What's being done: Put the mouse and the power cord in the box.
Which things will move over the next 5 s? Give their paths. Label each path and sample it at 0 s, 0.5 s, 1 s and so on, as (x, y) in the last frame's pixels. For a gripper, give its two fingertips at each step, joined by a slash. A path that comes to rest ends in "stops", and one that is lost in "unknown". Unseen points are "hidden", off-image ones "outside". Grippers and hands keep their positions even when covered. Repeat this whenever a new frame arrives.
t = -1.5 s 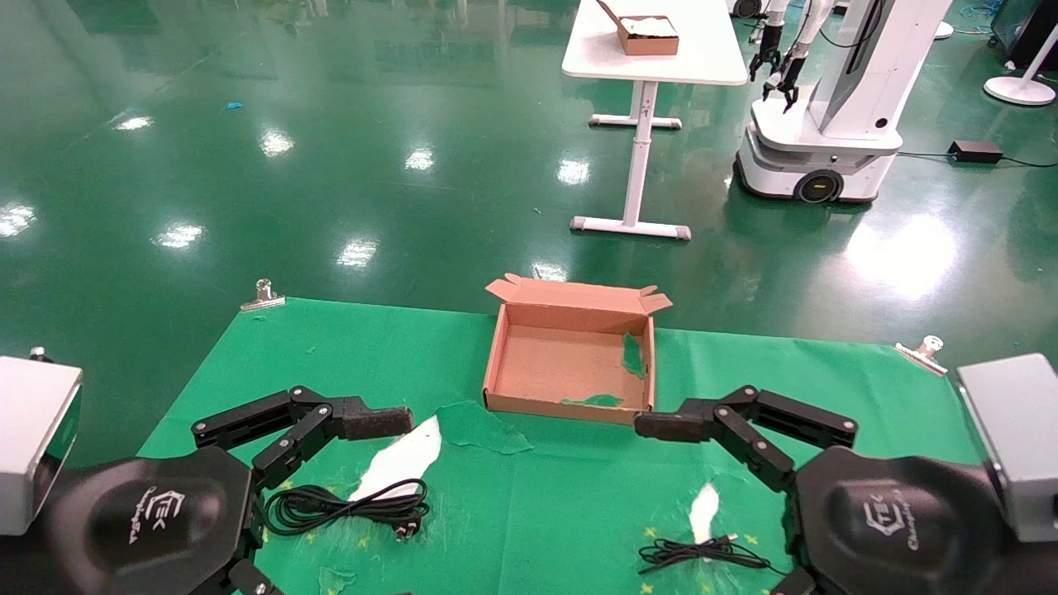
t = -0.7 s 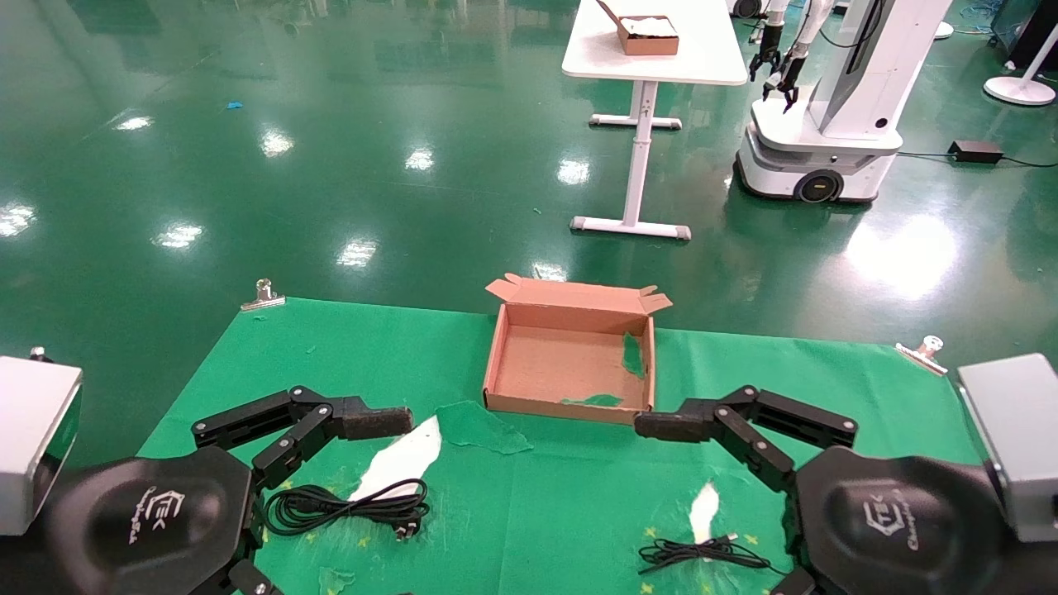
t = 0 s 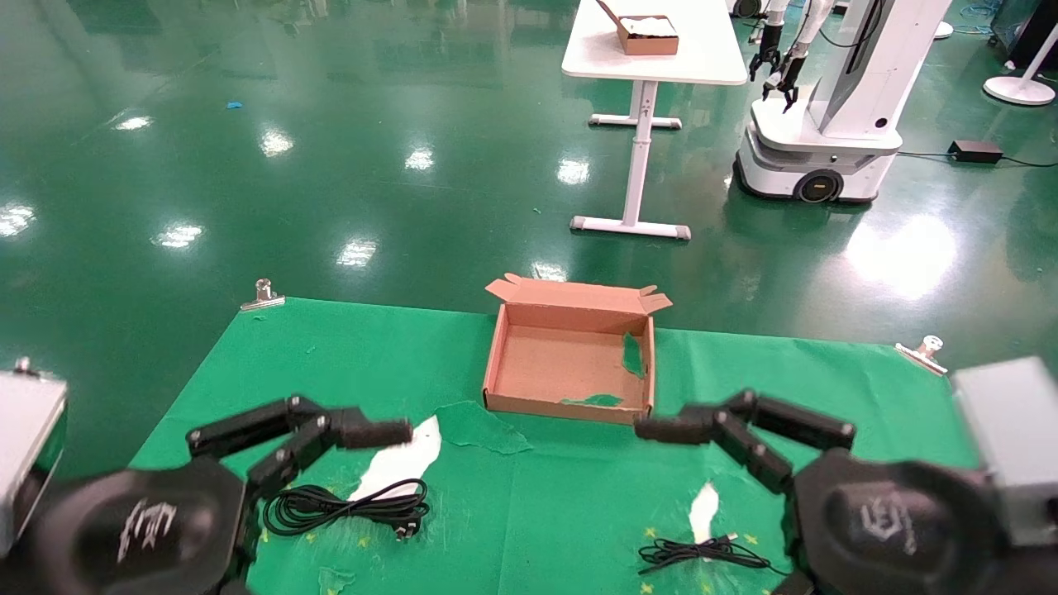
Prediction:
coiled black power cord: (346, 507) (346, 507) (346, 507) (346, 507) (346, 507) (346, 507) (346, 507) (346, 506) (348, 502) (351, 493) (352, 485)
robot's left gripper: outside/(406, 482) outside/(383, 537) outside/(371, 527) (361, 558)/(365, 486) (351, 521)/(354, 458) (347, 512)/(351, 449) (348, 511)/(351, 449) (348, 511)/(351, 449) (349, 508)/(352, 452) (352, 499)/(354, 462) (354, 487)/(355, 474)
robot's right gripper: outside/(654, 462) outside/(687, 526) outside/(693, 526) outside/(702, 521) outside/(712, 523) outside/(729, 528) (706, 569)/(700, 497) (698, 568)/(692, 501) (697, 567)/(692, 503) (694, 558)/(691, 513) (691, 545)/(690, 527)

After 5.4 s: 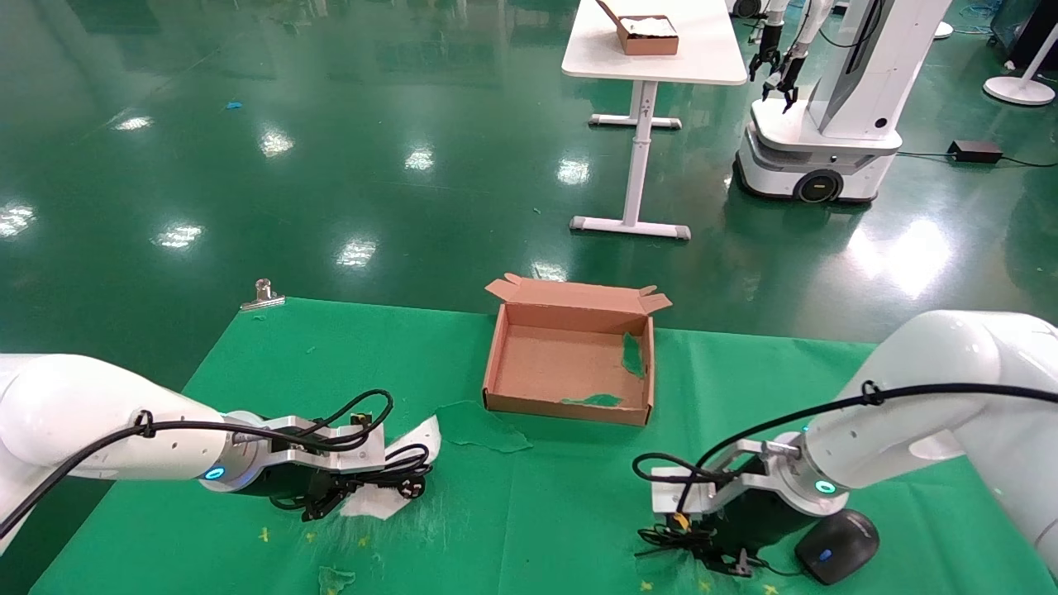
coiled black power cord: (352, 483) (437, 386) (515, 310) (569, 312) (567, 368) (569, 382) stops
black wired mouse: (831, 547) (825, 500) (819, 460) (814, 449) (771, 381) (673, 359) (603, 369) (554, 382) stops
robot's left gripper: (354, 484)/(355, 476) (380, 420)/(379, 412) (512, 327)/(512, 319) (566, 320)/(566, 311) (537, 308)/(535, 290) (374, 255)/(358, 218) (344, 260)/(319, 208) stops
robot's right gripper: (691, 540)/(690, 533) (708, 474)/(708, 468) (766, 366)/(767, 360) (787, 349)/(788, 343) (756, 304)/(757, 298) (646, 269)/(647, 262) (538, 302)/(538, 296) (561, 333)/(562, 327) (557, 337)/(559, 321) (543, 385)/(556, 346) (536, 422)/(563, 364)

